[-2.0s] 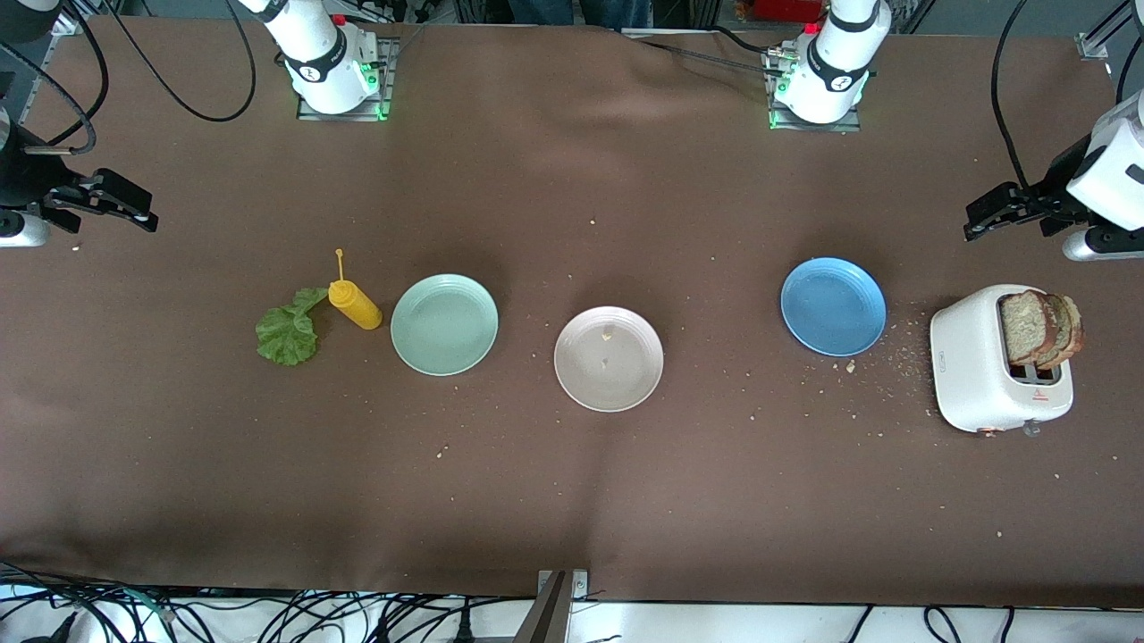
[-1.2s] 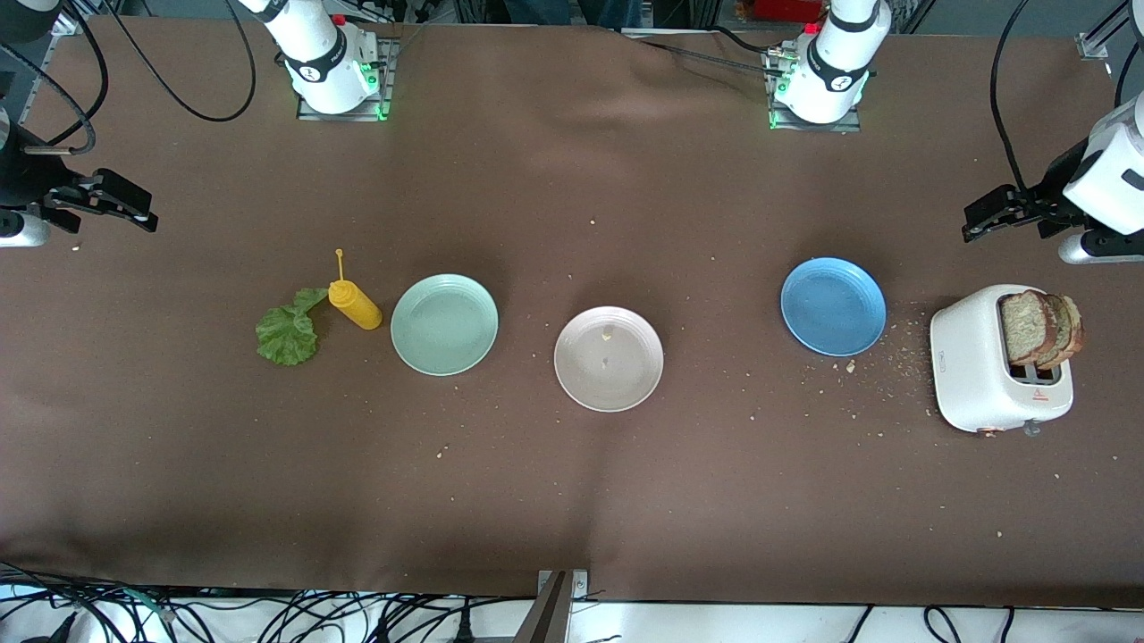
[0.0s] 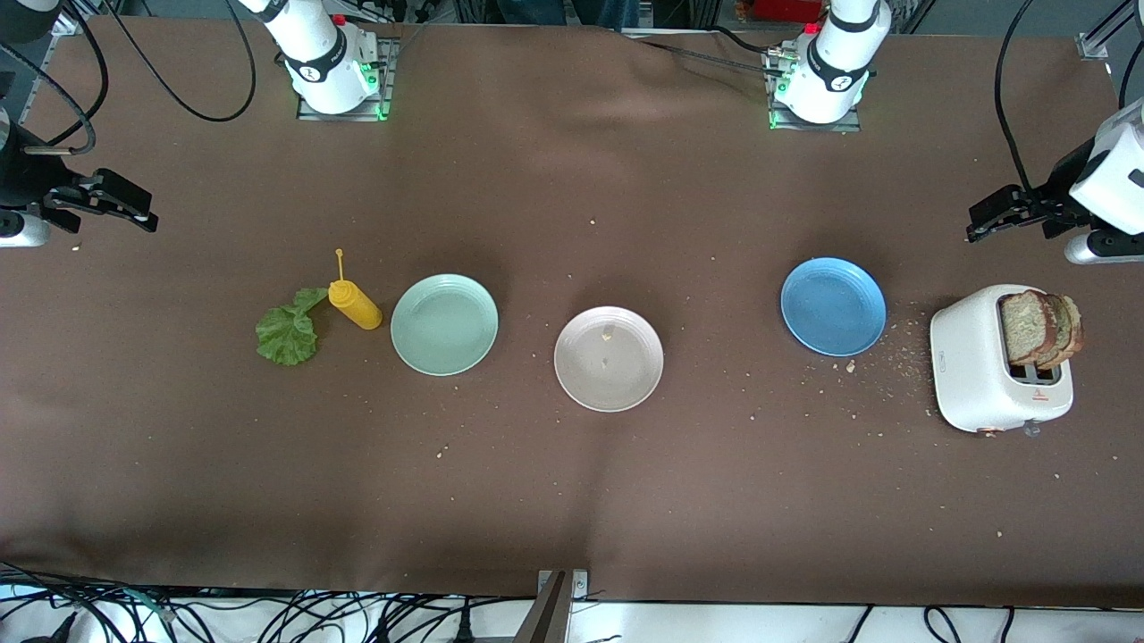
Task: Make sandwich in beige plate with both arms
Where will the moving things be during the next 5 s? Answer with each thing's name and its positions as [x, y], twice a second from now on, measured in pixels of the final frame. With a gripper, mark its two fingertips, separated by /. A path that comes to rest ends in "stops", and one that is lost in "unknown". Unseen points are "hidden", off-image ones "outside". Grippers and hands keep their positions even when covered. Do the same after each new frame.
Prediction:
robot's left gripper: [972, 235]/[1042, 231] [971, 236]/[1041, 232] [969, 236]/[1039, 232] [985, 235]/[1054, 233] [1021, 257]/[1090, 257] [987, 263]/[1055, 265] [979, 242]/[1051, 246] [985, 244]/[1056, 248] [1011, 291]/[1072, 292] [1006, 317]/[1063, 316] [1007, 326]/[1059, 325]
robot's right gripper: [79, 227]/[150, 226] [79, 227]/[150, 226] [79, 227]/[151, 226] [80, 227]/[151, 226] [80, 227]/[151, 226] [80, 227]/[151, 227] [83, 227]/[154, 227] [101, 232]/[169, 230] [108, 235]/[175, 227] [140, 278]/[188, 244] [201, 317]/[229, 270]

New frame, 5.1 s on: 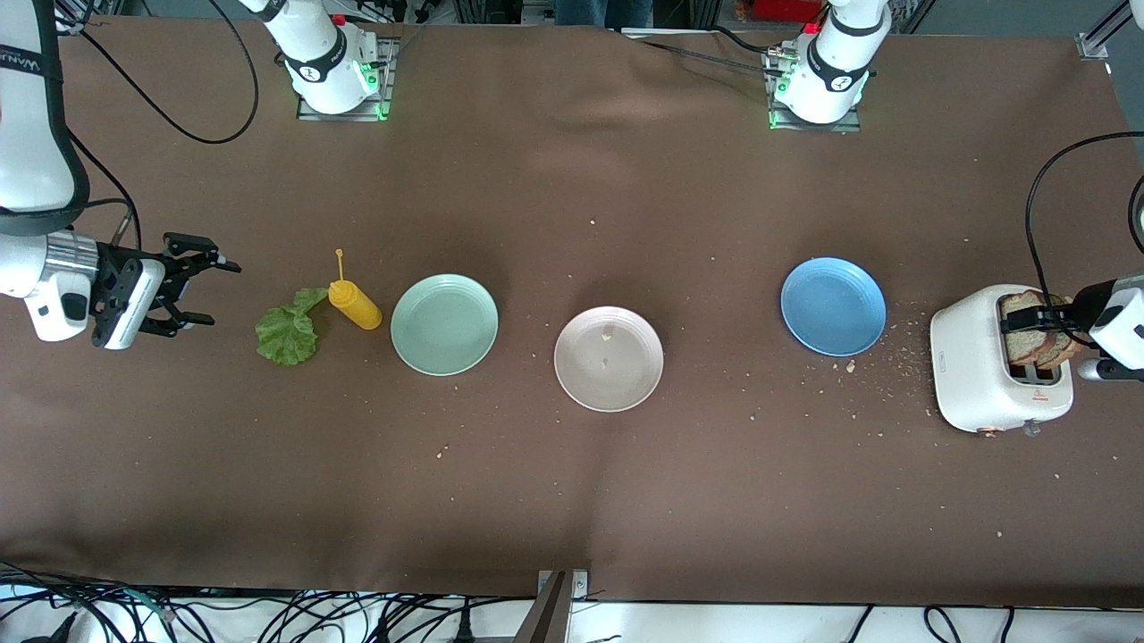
brown-crusted bread slice: [1028, 330] [1034, 329] [1023, 324] [905, 321] [724, 330] [620, 341] [601, 347] [613, 353] stops
yellow mustard bottle: [354, 302] [354, 302] [354, 302] [354, 302] [354, 302] [352, 303] [341, 306] [330, 311] [333, 316] [370, 326] [436, 332]
robot's left gripper: [1005, 327]/[1051, 326] [1024, 328]/[1031, 328] [1077, 310]/[1082, 311] [905, 317]/[908, 319] [705, 336]/[708, 336] [621, 339]/[625, 339] [606, 345]/[609, 345] [608, 353]/[635, 353] [661, 380]/[703, 378] [794, 392]/[841, 388] [895, 355]/[955, 355]
robot's right gripper: [211, 318]/[236, 270] [265, 330]/[274, 280] [313, 331]/[315, 282] [342, 329]/[340, 281] [360, 323]/[357, 285] [362, 309]/[361, 301] [350, 310]/[349, 307] [339, 313]/[339, 311] [344, 317]/[344, 316] [374, 327]/[374, 325] [421, 331]/[421, 329]

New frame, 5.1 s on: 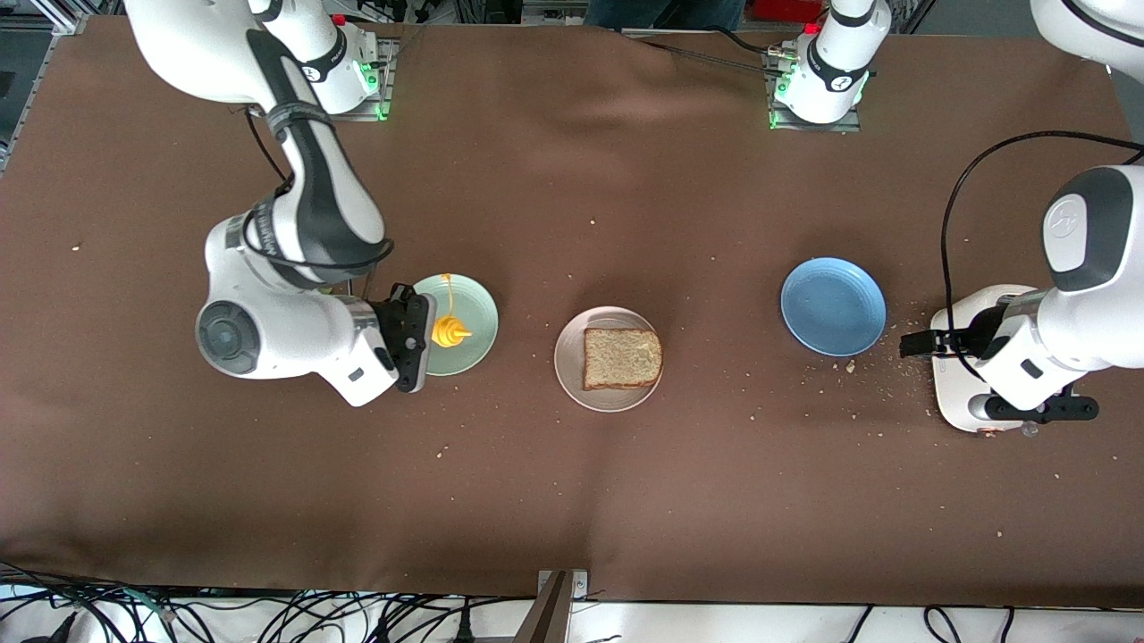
yellow mustard bottle: [447, 332] [493, 296] [507, 292] [510, 299] [496, 300] [477, 309] [436, 325] [362, 328] [337, 311] [342, 307] [347, 307]
robot's left gripper: [904, 350]/[964, 350] [940, 333]/[1007, 332] [951, 326]/[1020, 325] [948, 326]/[1015, 324] [945, 326]/[1012, 324] [941, 326]/[1008, 325] stops
robot's right gripper: [426, 330]/[426, 328] [465, 314]/[465, 312] [504, 296]/[504, 294] [505, 308]/[505, 307] [496, 307]/[497, 306] [470, 315]/[471, 313] [434, 340]/[435, 338] [369, 335]/[369, 333] [342, 308]/[342, 307] [350, 309]/[350, 307] [355, 325]/[349, 299]

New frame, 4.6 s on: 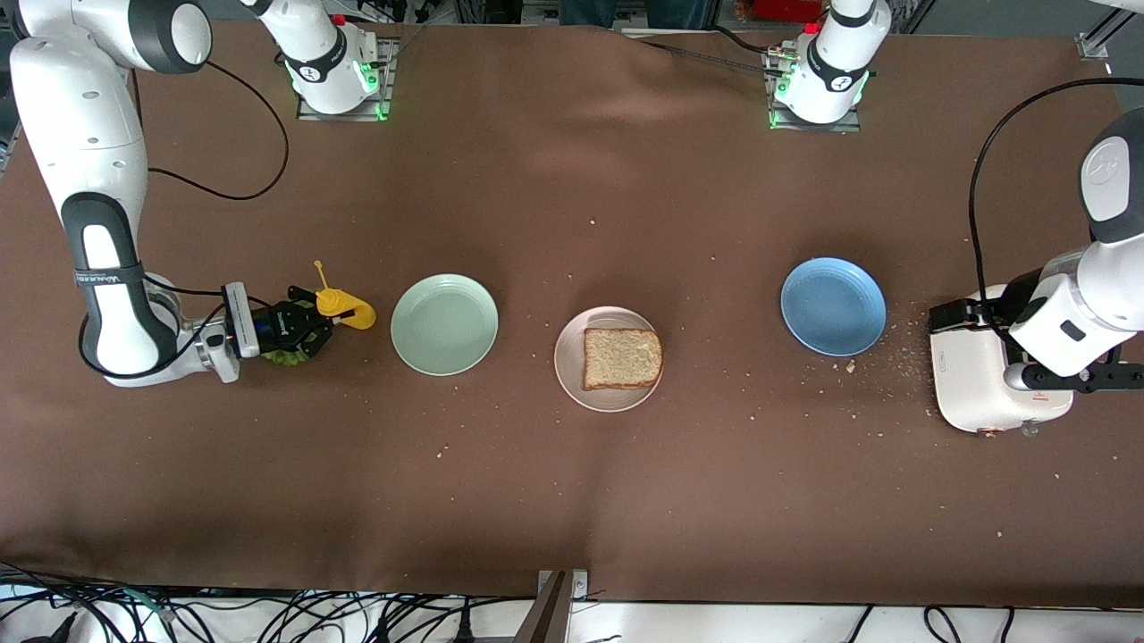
green lettuce leaf: [290, 329] [290, 329] [290, 329] [290, 329] [290, 329] [289, 329] [286, 329] [264, 330] [241, 316] [299, 283] [368, 248]
robot's right gripper: [353, 310]/[353, 308] [350, 331]/[342, 298] [286, 343]/[279, 293] [234, 347]/[246, 305] [234, 345]/[263, 317] [255, 337]/[285, 322] [272, 330]/[280, 327] [255, 330]/[258, 329] [226, 317]/[229, 316] [264, 282]/[268, 281] [357, 249]/[361, 249]

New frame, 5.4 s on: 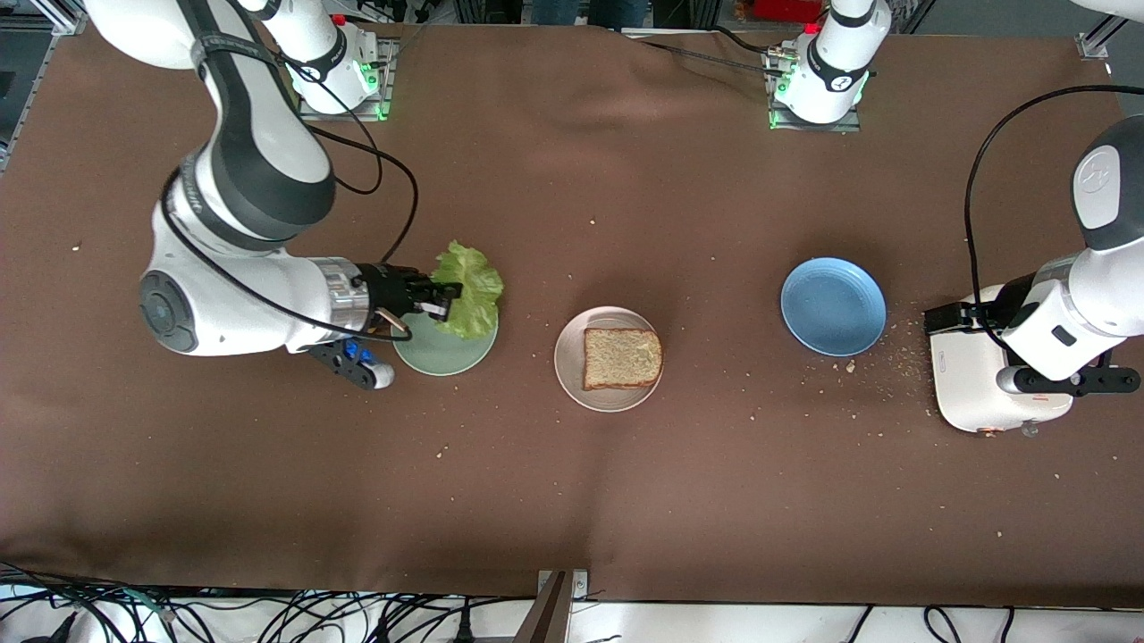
brown-crusted bread slice: hidden hidden hidden hidden [1049, 332] [1049, 332] [1051, 333] [1055, 334] [1037, 318] [825, 324] [669, 343]
green lettuce leaf: [467, 291] [581, 350] [617, 373] [621, 367] [621, 356] stops
robot's left gripper: [929, 327]/[994, 327] [927, 327]/[993, 327] [927, 327]/[993, 327] [929, 327]/[994, 327] [981, 337]/[1047, 332] [1042, 346]/[1107, 348] [1022, 341]/[1068, 345] [1057, 336]/[1065, 338] [1066, 314]/[1071, 316] [839, 324]/[842, 326] [675, 342]/[678, 343]
robot's right gripper: [452, 288]/[456, 289] [572, 347]/[573, 350] [610, 372]/[610, 374] [613, 362]/[615, 371] [596, 339]/[610, 378] [525, 322]/[555, 361] [424, 323]/[468, 352] [275, 313]/[333, 322] [169, 266]/[233, 268] [138, 212]/[205, 214] [122, 226]/[188, 229]

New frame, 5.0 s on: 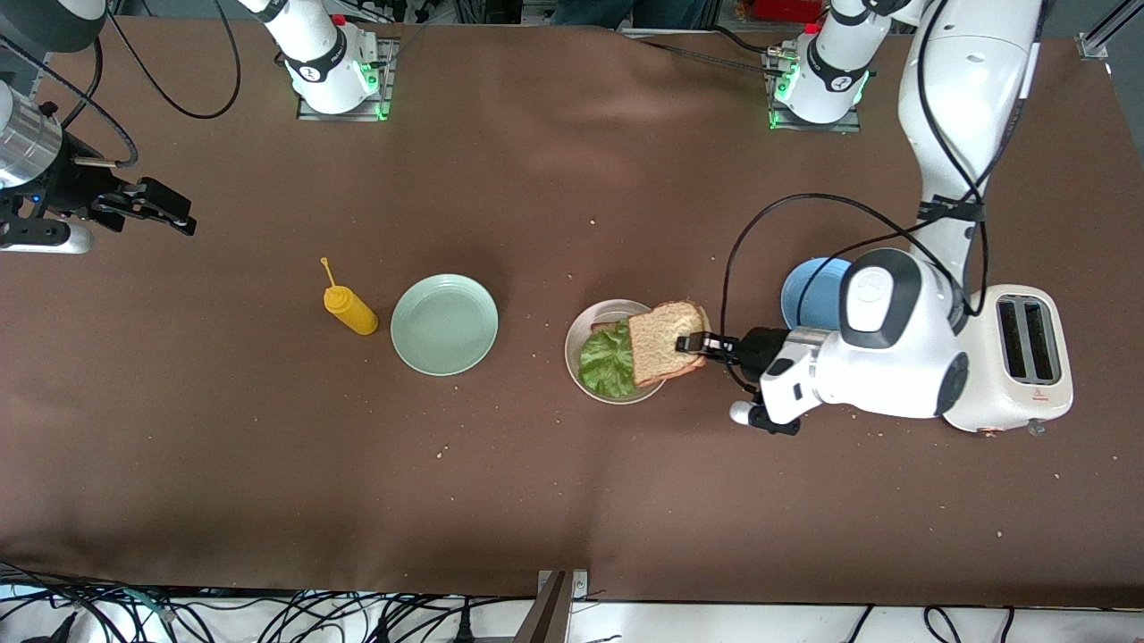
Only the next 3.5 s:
brown-crusted bread slice: [669, 343] [651, 347] [634, 350] [617, 354] stops
robot's left gripper: [675, 342]/[678, 343] [618, 345]/[621, 346] [626, 359]/[643, 361] [764, 395]/[806, 395] [900, 371]/[957, 372] [949, 253]/[1021, 256] [1001, 217]/[1076, 220] [993, 207]/[1068, 212]
robot's right gripper: [122, 226]/[188, 229] [112, 226]/[179, 229] [113, 223]/[181, 220] [101, 225]/[169, 226] [100, 230]/[168, 232] stops

